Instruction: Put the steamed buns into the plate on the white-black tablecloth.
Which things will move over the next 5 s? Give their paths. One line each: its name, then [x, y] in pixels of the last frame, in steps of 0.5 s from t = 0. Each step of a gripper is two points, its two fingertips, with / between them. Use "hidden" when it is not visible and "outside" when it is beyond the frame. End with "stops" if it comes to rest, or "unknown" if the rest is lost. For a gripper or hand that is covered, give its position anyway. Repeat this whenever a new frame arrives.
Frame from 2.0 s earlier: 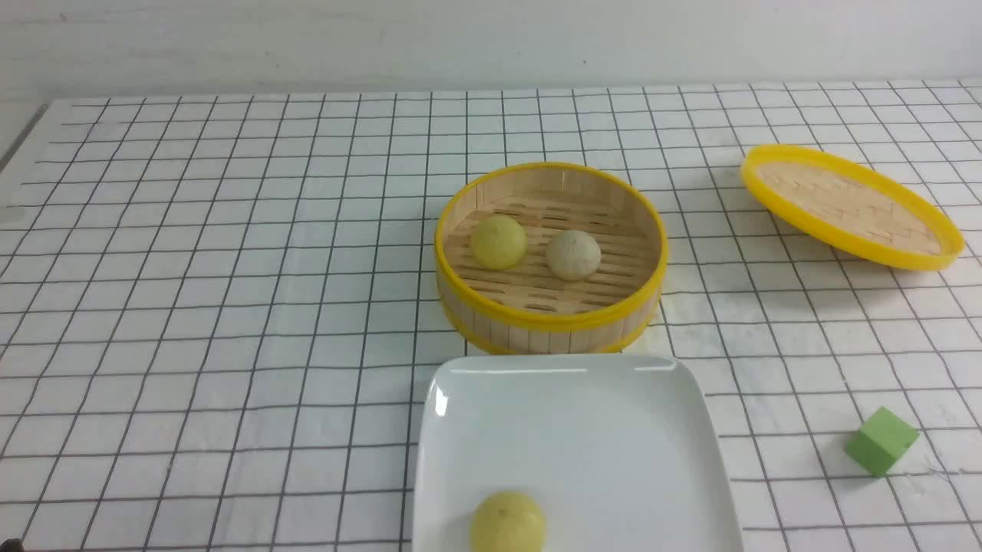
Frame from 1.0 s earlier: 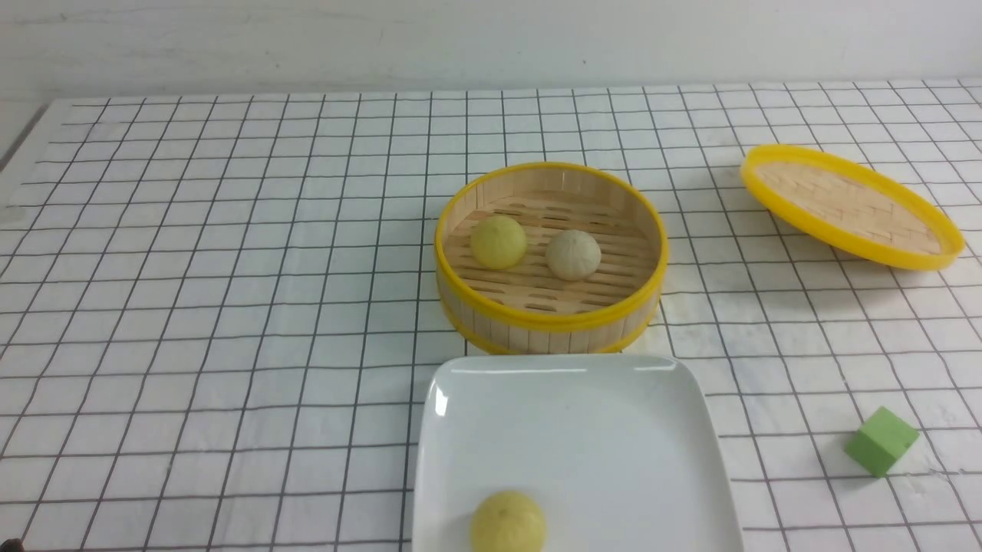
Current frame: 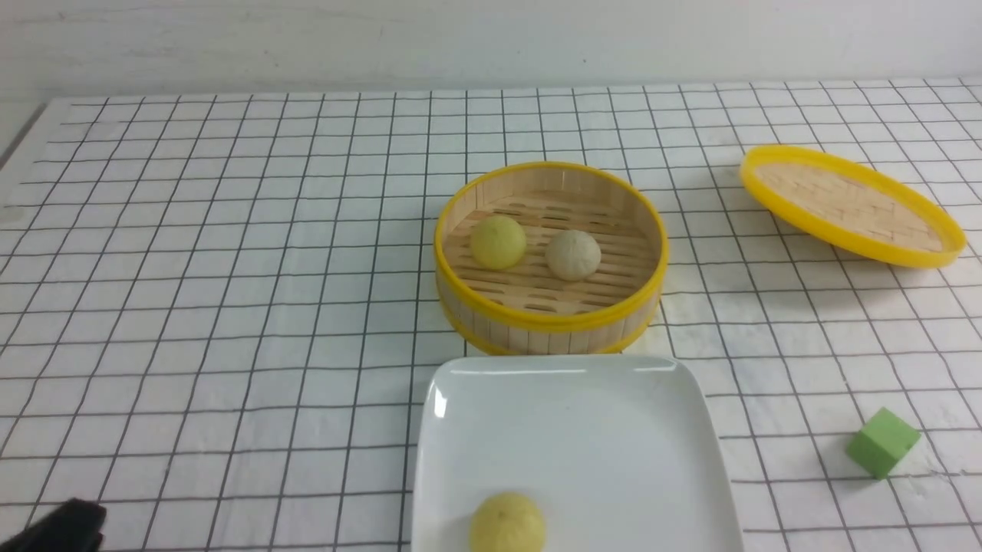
white steamed bun: [574, 255] [574, 255] [574, 255] [574, 255] [593, 241] [663, 241] [639, 460] stops
robot's left gripper: [86, 544]/[88, 520] outside outside outside/[158, 550] outside/[160, 548] outside/[160, 550] [140, 524]/[162, 515] [176, 394]/[189, 389] [412, 271]/[419, 270] [489, 214]/[533, 215] [501, 233]/[519, 234]
robot's right gripper: outside outside [742, 408]/[752, 405] [579, 238]/[616, 226] [556, 251]/[584, 240] [677, 236]/[681, 234] [600, 459]/[640, 438] [830, 327]/[832, 326] [927, 405]/[927, 405] [898, 408]/[899, 408] [888, 409]/[890, 408]

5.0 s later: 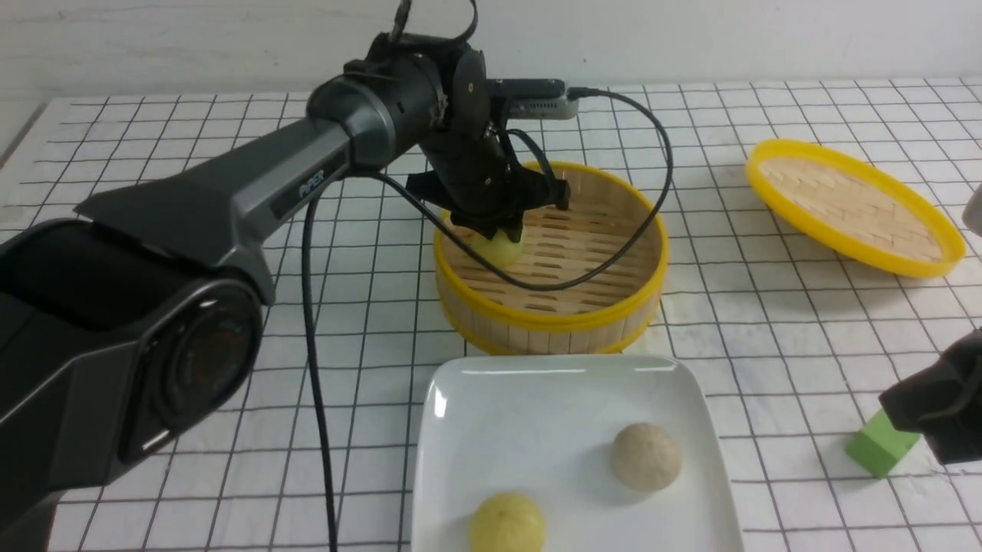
yellow steamed bun: [499, 242] [446, 155] [449, 228] [496, 334] [543, 440] stops
robot's left gripper: [501, 233]/[519, 234] [461, 134]/[464, 134] [497, 363]/[501, 364] [515, 388]/[568, 403] [532, 301]/[564, 311] [545, 305]/[545, 305] [547, 299]/[547, 299] [543, 294]/[545, 294] [390, 62]/[393, 63] outside [85, 402]/[88, 402]
robot's right gripper: [888, 409]/[890, 408] [884, 410]/[887, 408] [917, 399]/[922, 396] outside outside outside outside outside outside outside outside

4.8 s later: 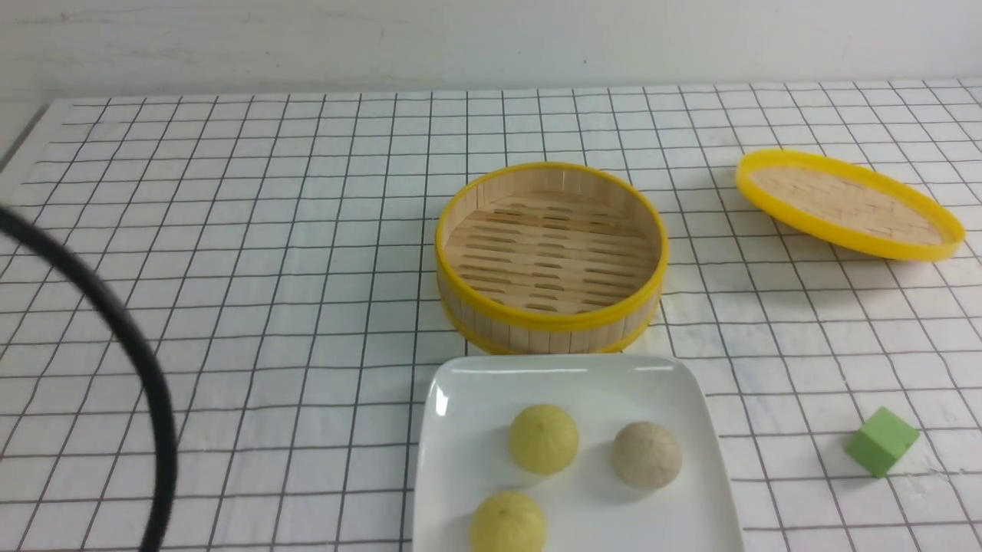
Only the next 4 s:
robot's left gripper: outside [249, 378]/[252, 378] [235, 390]/[240, 391] [179, 428]/[187, 429] [28, 546]/[41, 545] outside outside outside unknown

